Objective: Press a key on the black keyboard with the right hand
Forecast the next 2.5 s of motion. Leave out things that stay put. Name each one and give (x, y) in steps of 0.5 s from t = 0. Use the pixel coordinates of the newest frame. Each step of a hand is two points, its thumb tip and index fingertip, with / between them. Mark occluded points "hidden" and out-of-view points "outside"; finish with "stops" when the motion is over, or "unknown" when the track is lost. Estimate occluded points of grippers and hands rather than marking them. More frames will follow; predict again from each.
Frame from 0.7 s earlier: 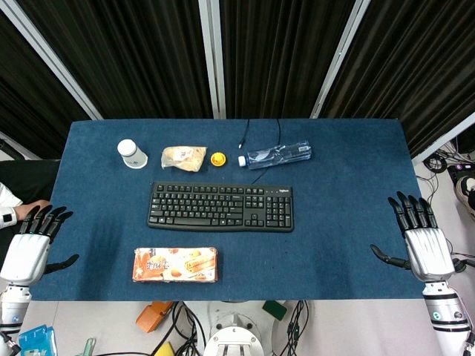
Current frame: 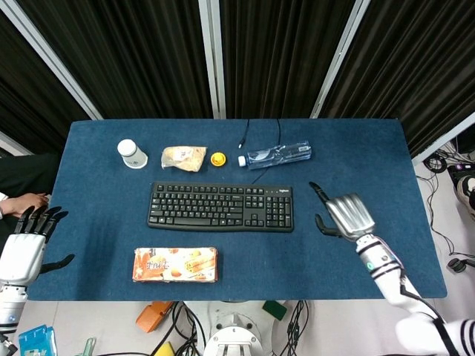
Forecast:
left robot hand: (74, 255)/(68, 212) (68, 256)/(61, 213) (62, 258)/(54, 215) (60, 259)/(52, 216) (59, 259)/(50, 216) (62, 255)/(53, 212)
right robot hand: (316, 214)/(310, 182) (265, 201)/(257, 178) (238, 203)/(231, 183) (234, 205)/(228, 187) (233, 204)/(227, 185) (285, 201)/(282, 159)
human hand: (46, 194)/(50, 200) (54, 196)/(60, 201) stops

